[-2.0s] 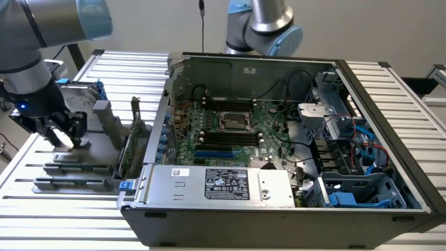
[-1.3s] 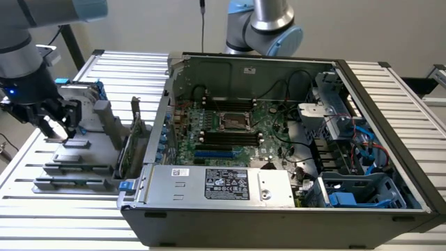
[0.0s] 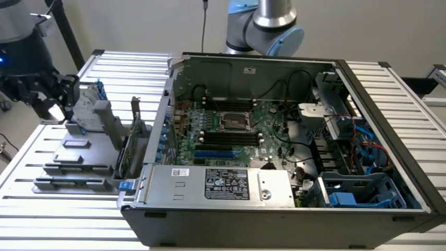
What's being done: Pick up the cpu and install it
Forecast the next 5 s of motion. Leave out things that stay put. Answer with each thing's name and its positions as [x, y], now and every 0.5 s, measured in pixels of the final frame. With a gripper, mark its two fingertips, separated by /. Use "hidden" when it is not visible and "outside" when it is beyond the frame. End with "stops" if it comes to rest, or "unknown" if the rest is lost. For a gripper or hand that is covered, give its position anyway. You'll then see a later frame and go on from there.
square silver CPU: [54, 115] [55, 108] [58, 99] [62, 90] [73, 86] [84, 82] [95, 78] [106, 75] [119, 74] [133, 74] [146, 74]
gripper: [71, 119]/[48, 118] [72, 112]/[49, 110] [75, 103]/[51, 101] [80, 94]/[55, 92] [88, 85]/[62, 83] [99, 81]/[73, 78] [111, 79]/[85, 76] [124, 78]/[98, 76] [137, 79]/[111, 76] [149, 79]/[124, 77] [163, 79]/[137, 77]

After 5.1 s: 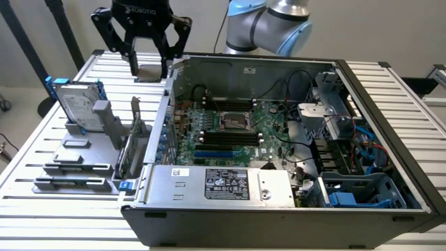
square silver CPU: [149, 74] [166, 74] [180, 74] [193, 74] [205, 75] [216, 76] [226, 78] [237, 81] [241, 82] [243, 84] [243, 86]
gripper: [165, 79]/[140, 77] [179, 80]/[154, 77] [192, 80]/[168, 78] [204, 80]/[181, 78] [215, 81]/[193, 79] [226, 82]/[205, 80] [237, 83]/[216, 81] [245, 86]/[225, 84] [252, 88]/[232, 86] [252, 89]/[233, 88] [252, 91]/[233, 90]

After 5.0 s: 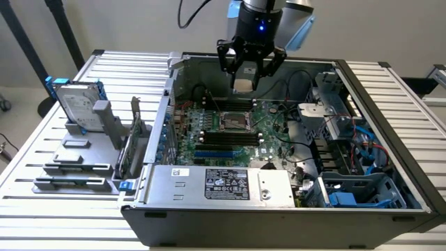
gripper: [252, 91]/[233, 90] [251, 94]/[232, 92] [250, 96]/[232, 94] [249, 97]/[231, 95] stops

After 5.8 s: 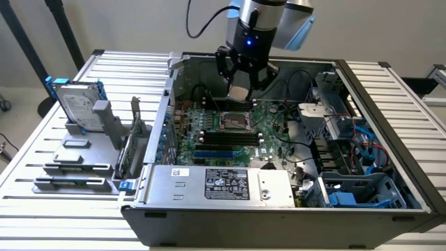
square silver CPU: [238, 93] [238, 95] [238, 96] [238, 97] [238, 98] [238, 99] [238, 100] [238, 102] [238, 103] stops
gripper: [247, 101]/[230, 94] [246, 102]/[230, 95] [246, 103]/[230, 95] [246, 105]/[231, 96] [245, 106]/[232, 96] [245, 107]/[233, 97] [245, 109]/[234, 98] [244, 111]/[235, 100] [244, 113]/[235, 101] stops

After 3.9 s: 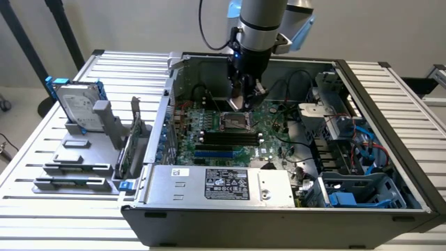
square silver CPU: [238, 103] [238, 104] [238, 105] [238, 107] [237, 108] [237, 109] [236, 110] stops
gripper: [244, 113]/[235, 101] [244, 115]/[236, 102] [243, 116]/[237, 104] [242, 117]/[238, 105] [242, 118]/[238, 106] [240, 120]/[236, 107] [237, 121]/[235, 108] stops

